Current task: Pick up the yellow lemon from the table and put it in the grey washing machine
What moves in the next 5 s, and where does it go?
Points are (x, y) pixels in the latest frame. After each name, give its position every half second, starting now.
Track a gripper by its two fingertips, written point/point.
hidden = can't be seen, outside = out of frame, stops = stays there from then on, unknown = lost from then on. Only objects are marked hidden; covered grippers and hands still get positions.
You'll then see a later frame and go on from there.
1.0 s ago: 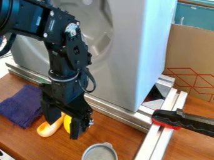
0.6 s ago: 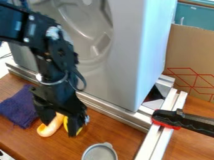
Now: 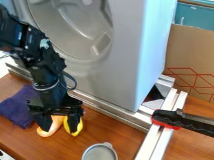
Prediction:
yellow lemon: (73, 124) (73, 124) (73, 124) (72, 124) (68, 125) (60, 110) (40, 74) (42, 48) (57, 40) (68, 43) (74, 43)
black robot gripper: (46, 131)/(73, 132) (53, 125)/(79, 124) (58, 128)/(83, 124) (59, 135)/(84, 130) (58, 136)/(80, 133) (50, 119)/(73, 117) (28, 84)/(53, 84) (33, 58)/(56, 56) (49, 50)/(69, 46) (61, 52)/(79, 47) (68, 54)/(86, 45)

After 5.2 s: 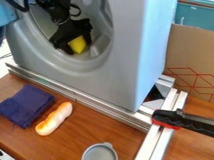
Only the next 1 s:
yellow lemon: (77, 44) (75, 47) (76, 48)
black robot gripper: (71, 54)/(89, 45) (57, 58)/(78, 50) (31, 73)/(57, 67)

